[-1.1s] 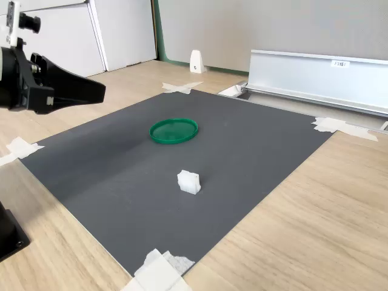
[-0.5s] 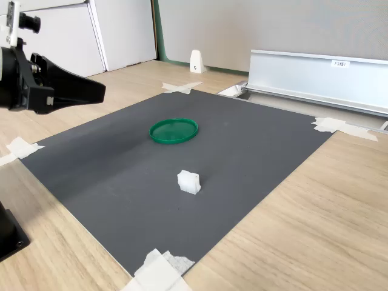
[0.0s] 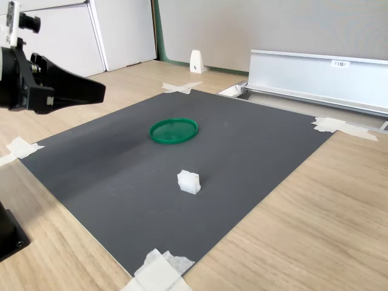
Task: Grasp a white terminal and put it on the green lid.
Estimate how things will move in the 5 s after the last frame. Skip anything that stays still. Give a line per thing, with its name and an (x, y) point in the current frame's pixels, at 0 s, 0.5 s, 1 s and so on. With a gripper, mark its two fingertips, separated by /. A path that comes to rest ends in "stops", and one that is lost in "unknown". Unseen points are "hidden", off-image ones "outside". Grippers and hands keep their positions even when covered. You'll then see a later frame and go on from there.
black robot gripper: (102, 92)/(104, 95) (114, 63)/(118, 65) (127, 35)/(131, 34) (120, 48)/(129, 47) (108, 68)/(146, 69) (117, 92)/(172, 95) (137, 118)/(192, 124) (152, 147)/(206, 153) (159, 165)/(210, 173) (162, 177)/(209, 188) (170, 185)/(202, 193)

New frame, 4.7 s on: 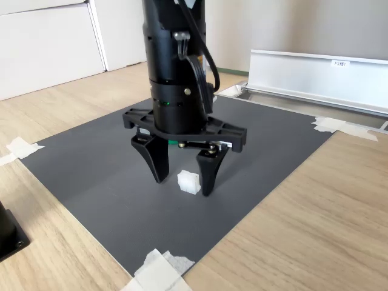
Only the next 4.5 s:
white terminal block: (189, 182) (186, 182) (192, 122) (168, 87) (170, 105) (171, 119) (171, 122) stops
black robot gripper: (161, 181)/(207, 194) (175, 187)/(199, 193) (180, 132)/(209, 132) (158, 96)/(181, 93) (162, 113)/(181, 111) (163, 127)/(182, 125) (152, 83)/(169, 80) (138, 26)/(154, 22) (113, 23)/(122, 22) (90, 32)/(94, 33)

